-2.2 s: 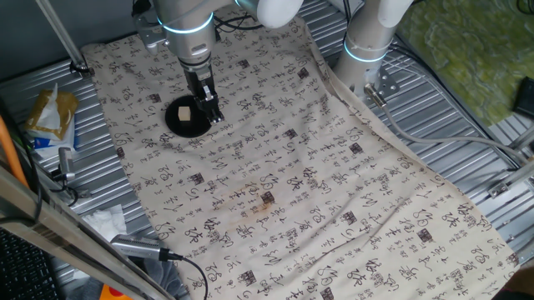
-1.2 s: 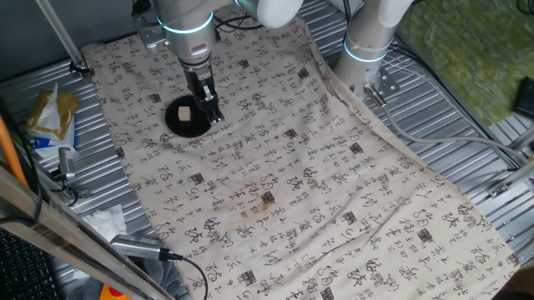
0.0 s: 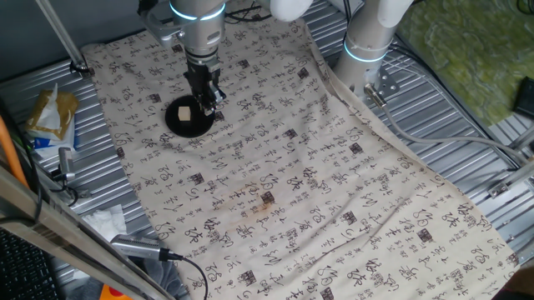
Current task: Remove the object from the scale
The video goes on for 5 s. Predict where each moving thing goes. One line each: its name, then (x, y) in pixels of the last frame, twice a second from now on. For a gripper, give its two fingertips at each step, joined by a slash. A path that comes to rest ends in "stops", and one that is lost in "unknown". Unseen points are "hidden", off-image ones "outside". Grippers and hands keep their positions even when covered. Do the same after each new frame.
gripper: (209, 114)/(203, 108) (206, 111)/(206, 111) (206, 111)/(206, 111) (207, 112)/(205, 109) (211, 115)/(201, 106) (211, 115)/(201, 106) (211, 115)/(201, 106) (211, 116)/(200, 107) (205, 118)/(194, 109) (192, 116)/(182, 108) (180, 111)/(169, 104)

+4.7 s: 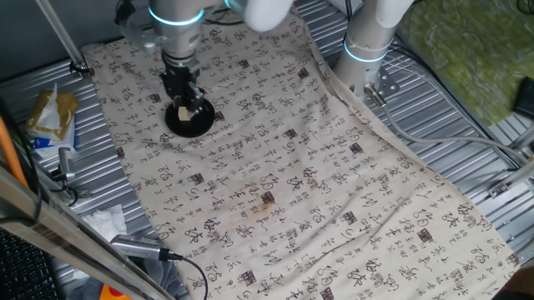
gripper: (188, 114)/(177, 106) (176, 110)/(166, 103) (174, 108)/(164, 101) (175, 108)/(164, 101) (177, 111)/(166, 105) (185, 113)/(174, 107) (190, 112)/(179, 106) (195, 107)/(183, 101) (195, 103)/(184, 98) (191, 106)/(180, 102) (189, 107)/(177, 103)

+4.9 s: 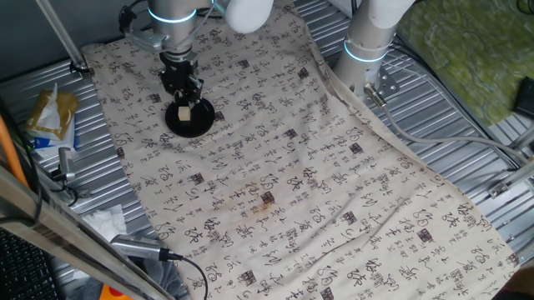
gripper: (189, 107)/(178, 103) (189, 108)/(177, 104) (190, 108)/(178, 103) (189, 108)/(178, 103) (189, 108)/(178, 103) (189, 108)/(178, 103) (190, 108)/(178, 103) (189, 109)/(178, 103) (190, 114)/(173, 108) (190, 115)/(172, 110) (190, 117)/(172, 112)

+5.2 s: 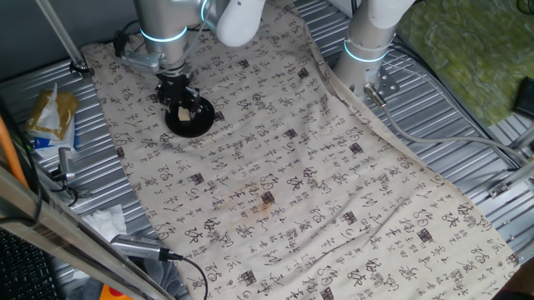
small wooden cube: (184, 113) (184, 113) (184, 113) (184, 114) (189, 128) (195, 141) (199, 148) (200, 151) stops
gripper: (191, 117)/(173, 113) (193, 118)/(175, 112) (188, 117)/(179, 115) (187, 119)/(179, 115) (190, 127)/(182, 123) (197, 145)/(190, 139) (202, 159)/(195, 153) stops

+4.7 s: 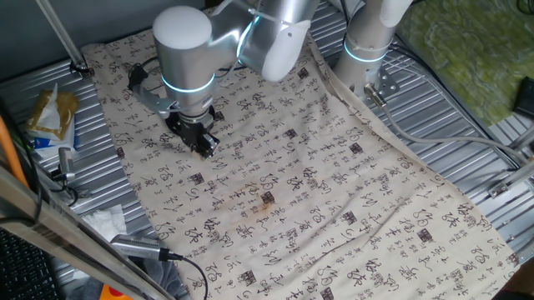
small wooden cube: (201, 151) (204, 155) (211, 164) (224, 179) (238, 195) (247, 204) (250, 203) (251, 200) stops
gripper: (203, 158)/(195, 152) (203, 159)/(195, 153) (212, 174)/(205, 168) (226, 191)/(219, 184) (236, 201)/(230, 193) (242, 206)/(236, 198) (245, 206)/(239, 198) (247, 201)/(241, 193) stops

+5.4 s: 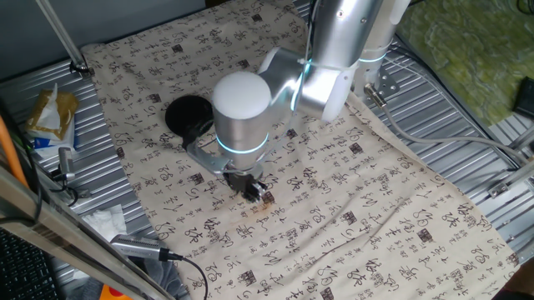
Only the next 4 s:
small wooden cube: (254, 197) (264, 214) (270, 225) (268, 225) (266, 224) (264, 224) stops
gripper: (250, 202)/(242, 196) (263, 218)/(256, 211) (268, 228)/(260, 221) (266, 228)/(259, 221) (265, 230)/(258, 222) (264, 230)/(258, 223) (268, 232)/(255, 219) (269, 229)/(256, 216) (259, 213)/(256, 211)

